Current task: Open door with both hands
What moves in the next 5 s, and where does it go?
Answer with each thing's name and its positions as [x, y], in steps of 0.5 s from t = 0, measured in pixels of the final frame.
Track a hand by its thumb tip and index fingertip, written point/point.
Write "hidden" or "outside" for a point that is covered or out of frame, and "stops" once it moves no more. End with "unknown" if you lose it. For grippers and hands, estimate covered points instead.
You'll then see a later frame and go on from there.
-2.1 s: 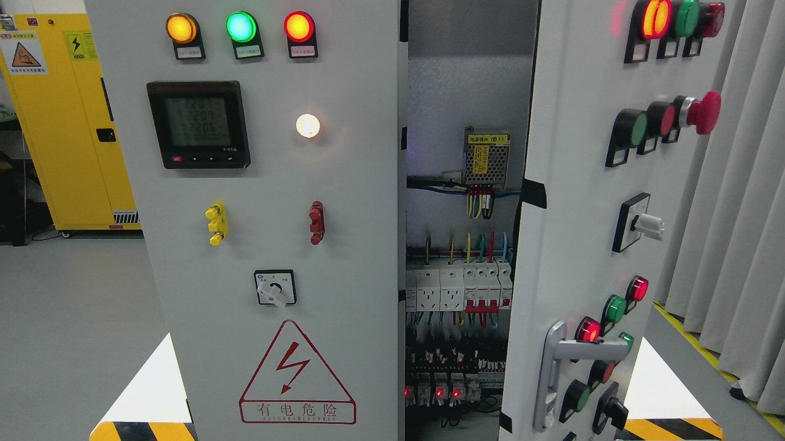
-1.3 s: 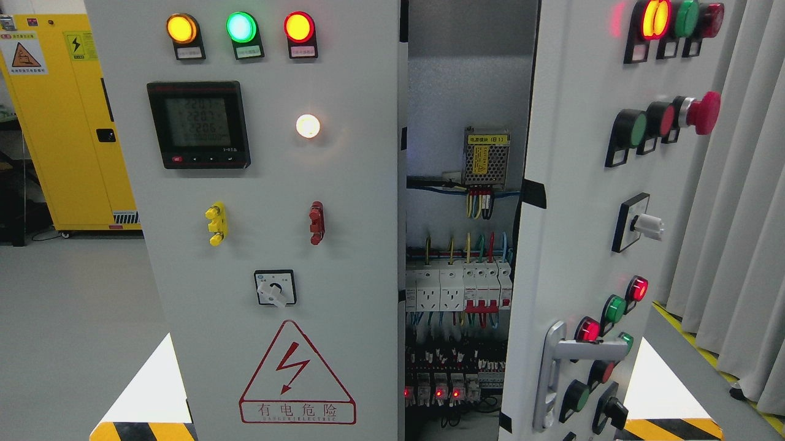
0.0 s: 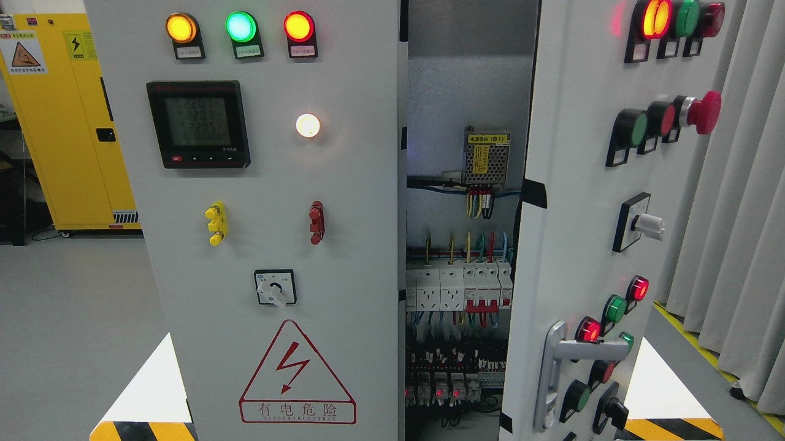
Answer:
grey cabinet door with buttons and handle: [608, 211] [608, 211] [608, 211] [608, 211] [608, 211] [608, 211] [608, 211] [623, 212] [649, 213] [674, 215] [704, 225]
left robot hand: outside outside outside [251, 440]/[329, 437] [286, 364]/[362, 361] [334, 291]/[415, 261] [411, 235]/[488, 218] [477, 211]/[553, 204] [531, 202]/[605, 203] [585, 194]/[658, 202] [645, 207]/[725, 215]

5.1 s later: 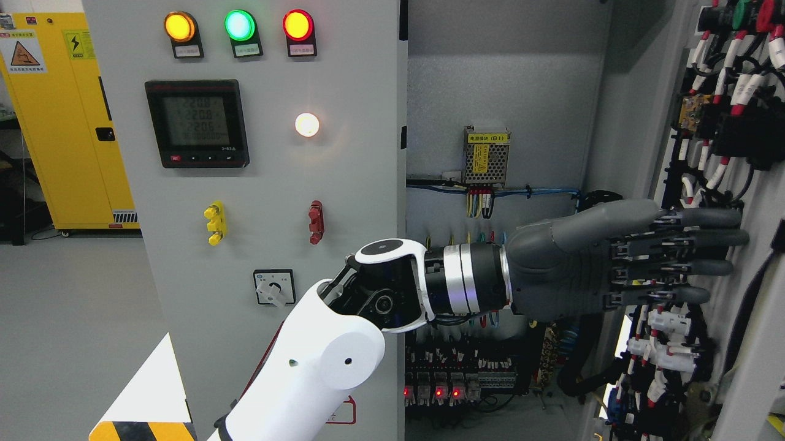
left robot hand: [659, 211]/[741, 218] [698, 216]/[774, 219] [730, 219]/[784, 225] [752, 234]/[784, 240] [697, 256]/[735, 254] outside outside outside outside outside outside

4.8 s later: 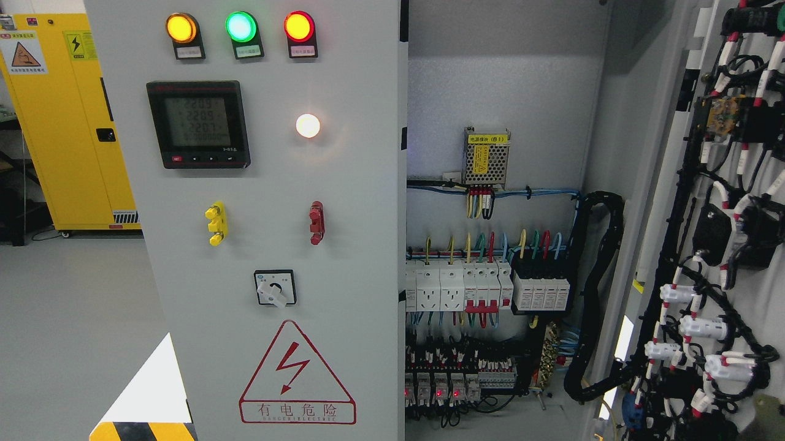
right robot hand: outside outside outside outside outside outside [432, 440]/[460, 381] [421, 408]/[449, 347] [403, 353]/[431, 289] [394, 293]/[424, 238] [391, 272]/[419, 227]

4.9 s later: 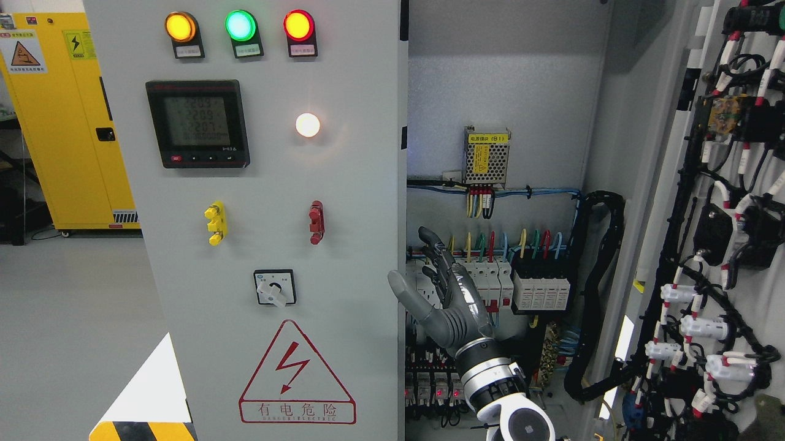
grey cabinet door with meter and warning sign: [267, 211] [267, 211] [267, 211] [267, 211] [267, 211] [264, 211] [252, 212] [218, 216] [130, 233] [76, 243] [75, 243]
right robot hand: [392, 274]/[422, 229] [385, 262]/[404, 217] [390, 250]/[398, 211] [388, 251]/[394, 217] [389, 252]/[393, 218] [393, 252]/[391, 218] [401, 253]/[380, 216] [403, 262]/[372, 222] [374, 315]/[340, 269] [333, 374]/[297, 328] [298, 416]/[261, 375]

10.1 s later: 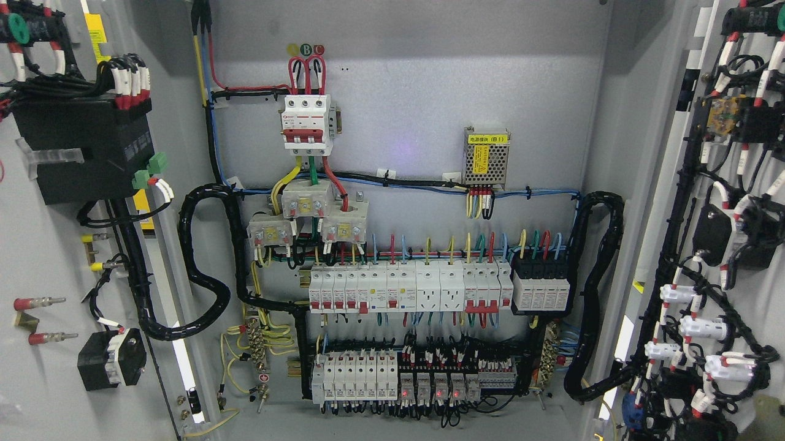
grey cabinet door with meter and warning sign: [71, 245] [71, 245] [70, 246] [66, 248] [63, 249] [60, 251] stops

